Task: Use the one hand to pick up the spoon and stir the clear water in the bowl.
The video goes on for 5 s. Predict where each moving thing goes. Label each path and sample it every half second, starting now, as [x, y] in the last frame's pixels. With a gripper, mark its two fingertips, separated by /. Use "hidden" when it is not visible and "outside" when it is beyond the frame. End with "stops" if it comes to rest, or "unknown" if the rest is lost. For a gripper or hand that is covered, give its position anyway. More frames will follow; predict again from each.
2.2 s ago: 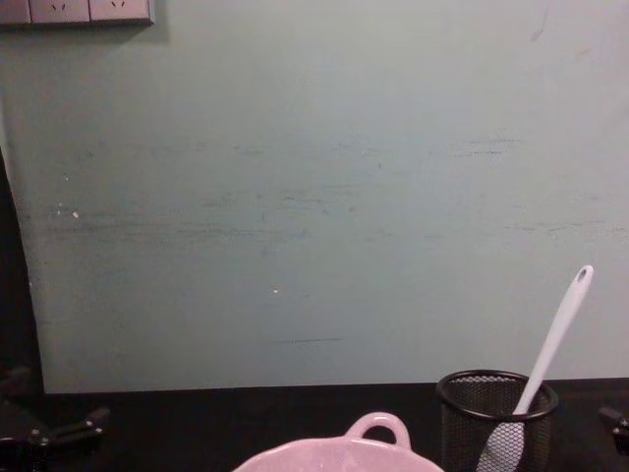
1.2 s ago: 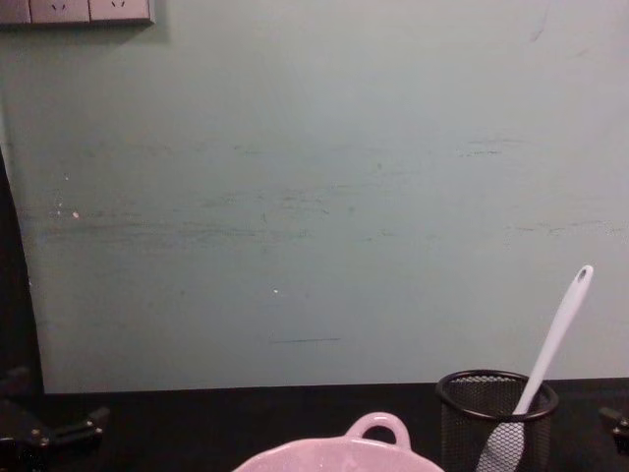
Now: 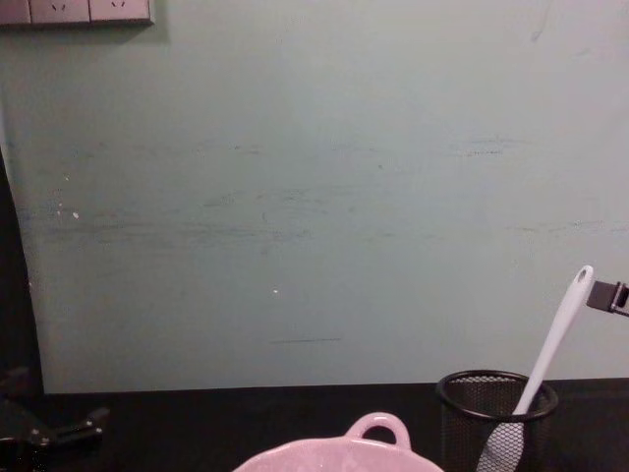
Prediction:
white silicone spatula: [532, 385] [532, 385] [532, 385] [532, 385] [532, 385] [531, 385] [530, 384] [537, 368] [504, 325] [461, 277] [418, 228]
robot's right gripper: [596, 296]/outside [559, 286]/[617, 317] [535, 289]/[594, 312] [527, 286]/[585, 307] [529, 286]/[582, 306] [542, 292]/[569, 302] [555, 296]/[563, 299] [551, 280]/[560, 281] [545, 191]/[554, 192] [500, 112]/[508, 112] [424, 98]/[432, 100]

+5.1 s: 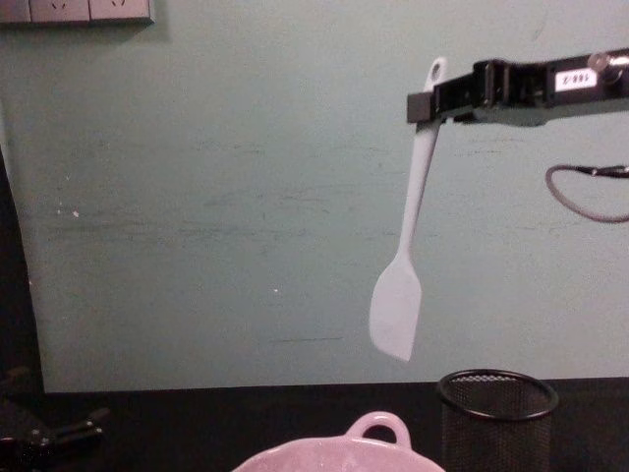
white silicone spatula: [410, 218] [348, 316] [319, 379] [305, 399] [312, 399] [341, 399] [338, 423] [309, 418] [339, 398] [353, 411] [312, 426]
robot's right gripper: [411, 113]/[419, 114] [339, 210]/[346, 210] [309, 278]/[317, 276] [292, 306]/[299, 303] [299, 305]/[307, 302] [340, 305]/[348, 301] [340, 326]/[348, 321] [288, 328]/[296, 324] [318, 302]/[325, 298] [351, 313]/[358, 309] [294, 333]/[302, 328]

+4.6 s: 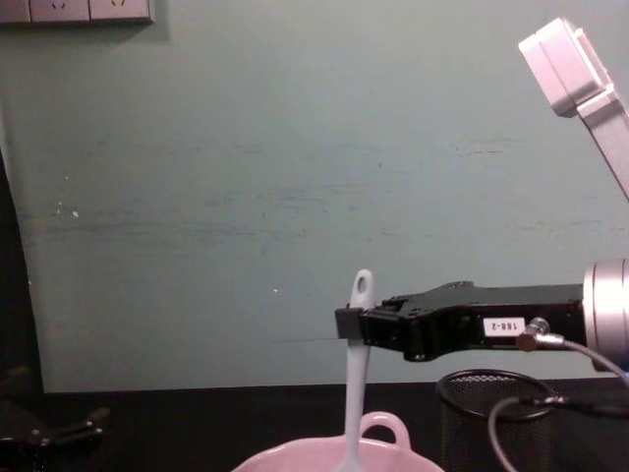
white silicone spatula: [355, 416] [302, 429] [313, 410] [362, 400] [323, 420] [307, 404] [327, 393] [344, 401] [293, 412] [293, 393] [335, 387]
robot's right gripper: [344, 321]/[351, 317] [281, 331]/[289, 327] [285, 314]/[293, 311] [333, 305]/[341, 302] [299, 314]/[307, 310] [274, 309]/[282, 306] [308, 295]/[315, 291] [325, 302]/[332, 298] [275, 304]/[282, 301] [268, 294]/[276, 291] [319, 290]/[326, 286]

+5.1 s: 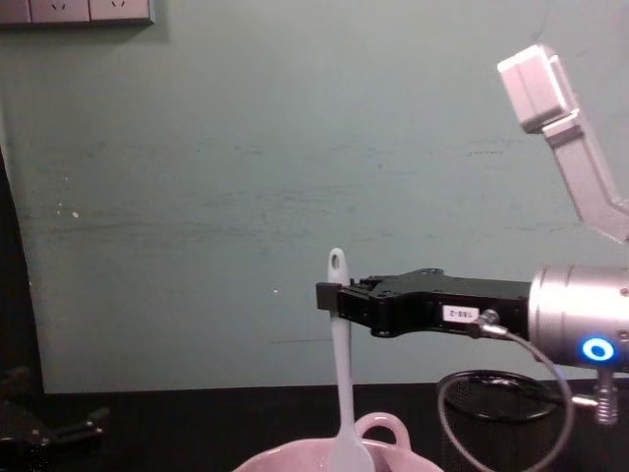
white silicone spatula: [345, 387] [317, 420] [315, 407] [317, 398] [331, 401] [331, 377] [360, 313] [405, 244] [462, 218] [497, 251] [499, 288]
robot's right gripper: [325, 293]/[333, 289] [295, 313]/[302, 310] [250, 315]/[258, 312] [307, 307]/[315, 304] [320, 311]/[328, 307] [322, 274]/[330, 271] [350, 216]/[357, 213] [398, 143]/[406, 141] [461, 120]/[469, 119] [495, 154]/[504, 153] [501, 193]/[509, 193]

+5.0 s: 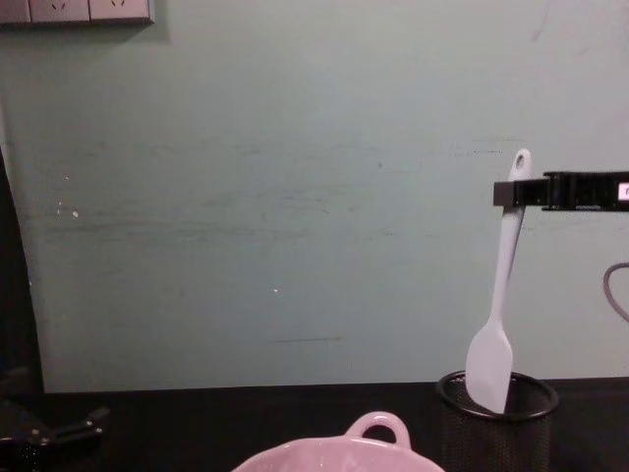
white silicone spatula: [499, 288] [502, 321] [506, 354] [510, 370] [516, 382] [521, 389] [517, 390] [511, 398] [513, 405] [517, 406] [519, 405]
robot's right gripper: [501, 193]/[509, 193] [502, 233]/[510, 233] [513, 262]/[521, 262] [523, 273]/[531, 273] [530, 289]/[538, 290] [536, 297]/[544, 298] [537, 299]/[545, 301] [524, 299]/[548, 304] [511, 292]/[561, 304] [526, 270]/[585, 283] [566, 263]/outside

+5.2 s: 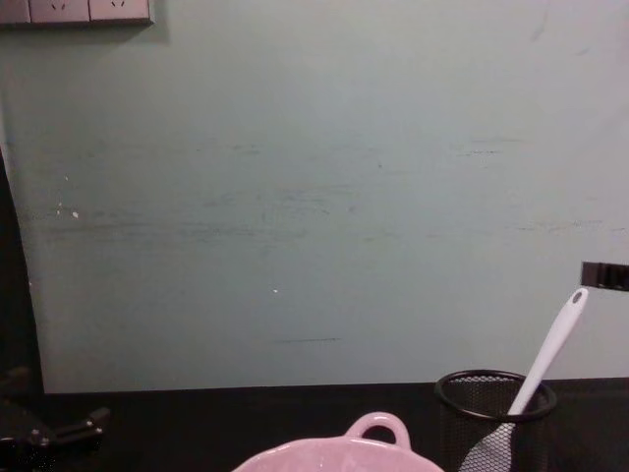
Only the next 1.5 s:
robot's right gripper: [588, 274]/outside outside outside outside

